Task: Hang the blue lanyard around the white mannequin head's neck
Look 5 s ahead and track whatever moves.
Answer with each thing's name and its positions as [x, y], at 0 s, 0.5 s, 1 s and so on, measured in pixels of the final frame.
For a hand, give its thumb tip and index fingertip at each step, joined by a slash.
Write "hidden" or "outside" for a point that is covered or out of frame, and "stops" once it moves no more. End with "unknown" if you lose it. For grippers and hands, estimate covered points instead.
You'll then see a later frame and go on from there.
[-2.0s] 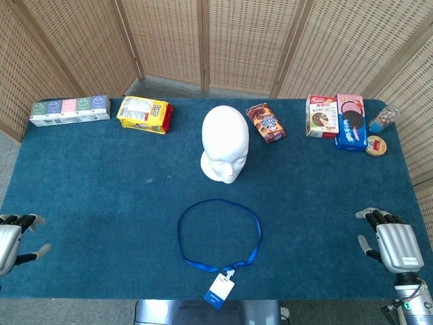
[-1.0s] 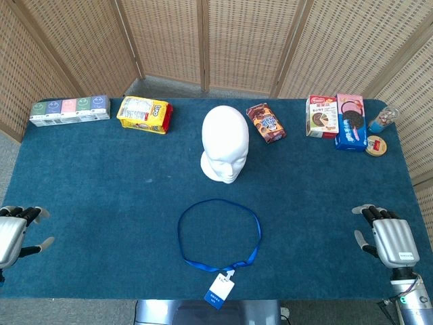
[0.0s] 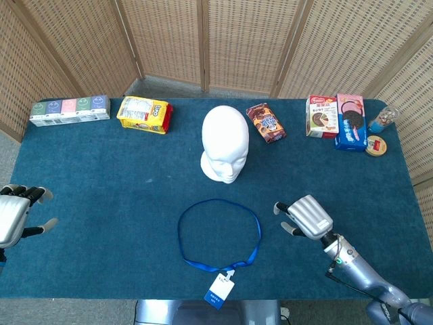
left robot hand: [56, 220]/[51, 196] [58, 218]/[54, 195] [58, 219]/[54, 196] [58, 219]/[53, 196] [57, 220]/[52, 197] [56, 219]/[51, 197] [55, 219]/[50, 197] [56, 219]/[51, 197] [61, 220]/[56, 197] [68, 221]/[66, 198] [108, 227]/[115, 206]
right robot hand: [282, 223]/[275, 212] [274, 225]/[266, 217] [268, 228]/[257, 220] [261, 226]/[249, 219] [259, 225]/[248, 219] [256, 225]/[245, 219] [254, 224]/[244, 220] [252, 223]/[244, 221] [252, 223]/[245, 221] [254, 222]/[246, 219] [255, 221]/[247, 217]

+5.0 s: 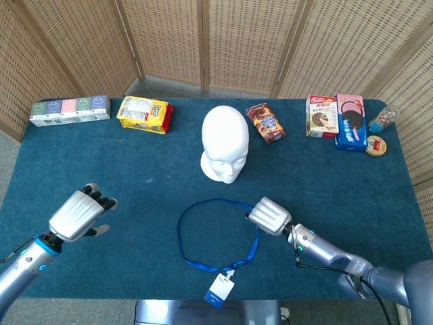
left robot hand: [108, 227]/[115, 206] [138, 229]/[156, 214] [165, 242]/[175, 220] [166, 238]/[181, 220] [168, 233]/[182, 223] [172, 232]/[185, 225] [177, 231]/[189, 226] [181, 231]/[192, 226] stops
right robot hand: [255, 221]/[247, 217] [256, 220]/[248, 215] [258, 221]/[250, 214] [259, 220]/[250, 213] [259, 219]/[250, 212] [259, 218]/[251, 211] [259, 217]/[252, 210] stops

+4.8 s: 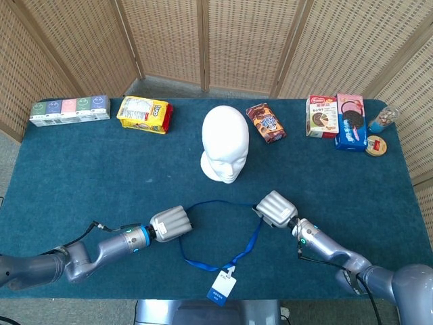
blue lanyard with badge: [220, 250] [219, 249] [219, 245] [218, 244] [217, 230] [217, 212] [217, 188] [216, 173] [216, 162] [216, 151] [216, 145]
left robot hand: [184, 229]/[191, 227] [181, 225]/[187, 223] [177, 219]/[183, 216] [179, 213]/[187, 207] [179, 202]/[187, 196] [180, 189]/[189, 182] [182, 174]/[192, 165] [186, 154]/[196, 145] [189, 134]/[199, 124] [190, 121]/[199, 110] [190, 113]/[198, 102]
right robot hand: [260, 216]/[254, 209] [260, 216]/[254, 208] [260, 211]/[253, 203] [254, 210]/[247, 202] [251, 201]/[244, 192] [247, 190]/[241, 180] [243, 174]/[237, 162] [240, 153]/[234, 141] [237, 134]/[231, 121] [235, 120]/[229, 107] [235, 112]/[228, 99]

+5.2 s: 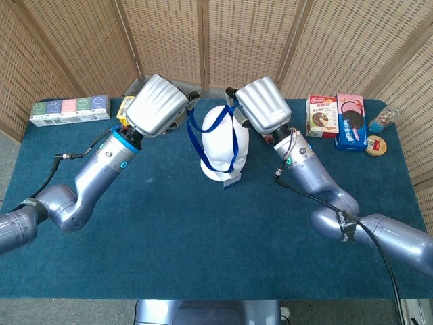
blue lanyard with badge: [216, 144] [218, 143] [221, 141] [227, 137] [226, 137] [225, 138] [225, 138] [228, 139] [240, 145] [241, 143] [243, 146]
left robot hand: [189, 110]/[198, 99] [191, 108]/[200, 97] [194, 108]/[203, 97] [195, 113]/[204, 102] [186, 120]/[194, 109] [178, 122]/[185, 113] [177, 126]/[185, 117] [178, 129]/[185, 118] [183, 134]/[189, 114] [187, 134]/[191, 112] [186, 132]/[190, 110]
right robot hand: [234, 110]/[227, 97] [237, 106]/[230, 93] [241, 104]/[235, 93] [249, 106]/[244, 94] [255, 108]/[250, 97] [260, 110]/[256, 99] [263, 113]/[259, 101] [264, 114]/[262, 103] [255, 112]/[264, 105] [255, 110]/[266, 106] [260, 113]/[273, 108]

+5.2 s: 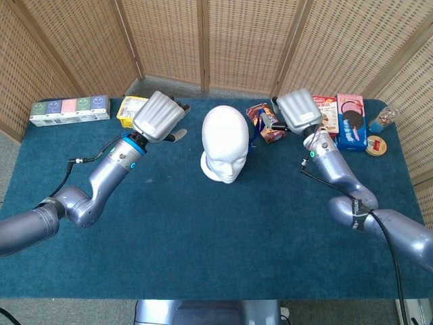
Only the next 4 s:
blue lanyard with badge: [244, 148] [244, 161] [245, 166] stops
left robot hand: [186, 131]/[189, 109] [184, 131]/[187, 109] [173, 133]/[173, 111] [155, 138]/[151, 117] [108, 160]/[99, 145] [78, 188]/[69, 176] [63, 223]/[53, 211] [59, 243]/[49, 233] [55, 242]/[45, 231]
right robot hand: [262, 114]/[275, 108] [267, 125]/[283, 114] [273, 124]/[290, 113] [281, 123]/[299, 112] [304, 138]/[326, 129] [323, 160]/[336, 151] [335, 191]/[350, 183] [356, 210]/[372, 206] [358, 217]/[373, 212]

